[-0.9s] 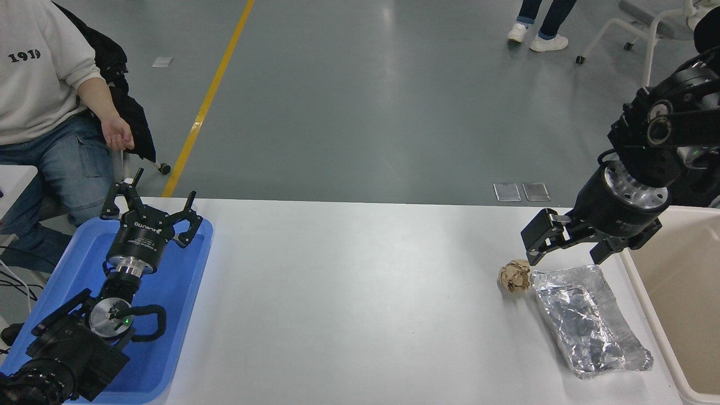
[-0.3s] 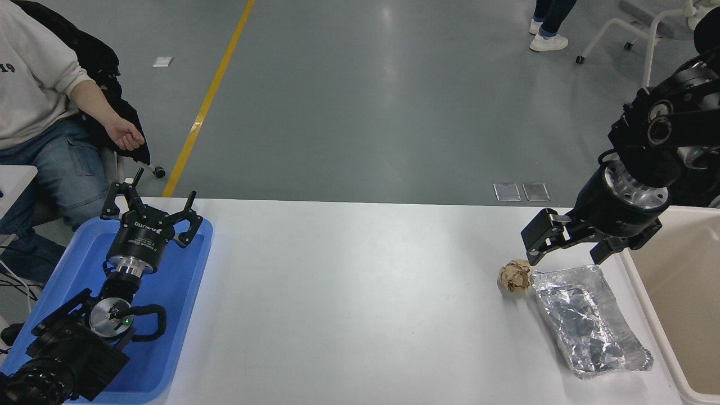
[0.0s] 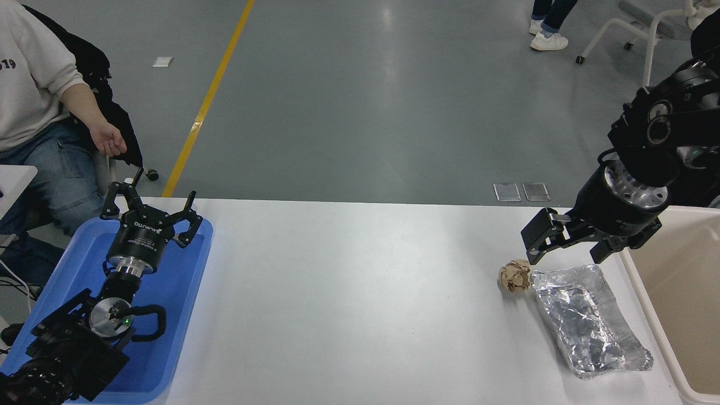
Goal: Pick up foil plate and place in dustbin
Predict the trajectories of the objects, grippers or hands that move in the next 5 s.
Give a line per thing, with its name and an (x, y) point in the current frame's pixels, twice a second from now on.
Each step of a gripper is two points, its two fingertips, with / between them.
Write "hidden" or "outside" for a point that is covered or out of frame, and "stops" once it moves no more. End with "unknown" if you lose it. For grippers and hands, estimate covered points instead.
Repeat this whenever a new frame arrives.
crumpled foil plate: (588, 321) (588, 321) (588, 321) (588, 321) (588, 321) (588, 321) (588, 321) (588, 321) (588, 321) (589, 325) (600, 330)
robot's right gripper: (535, 259)/(594, 258) (535, 257)/(593, 258) (547, 256)/(606, 262) (583, 270)/(644, 283) (619, 309)/(677, 336) (619, 332)/(665, 377) (610, 343)/(643, 388) (630, 357)/(660, 398) (621, 366)/(639, 391) (627, 378)/(627, 378) (625, 381)/(625, 381)

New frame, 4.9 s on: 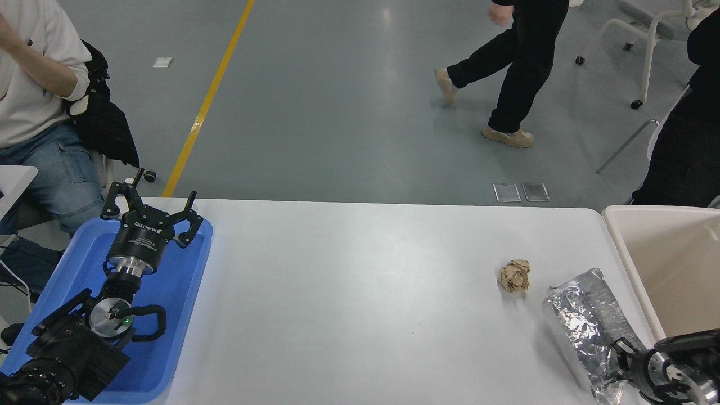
crumpled foil plate: (597, 335) (614, 302) (649, 253) (658, 184) (660, 167) (677, 176) (706, 227) (712, 284) (706, 322) hidden hidden
robot's right gripper: (626, 381)/(626, 381) (651, 348)/(651, 348) (700, 298)/(700, 298) (718, 215)/(718, 215) (719, 181)/(719, 181) outside outside outside outside outside (592, 121)/(636, 143)

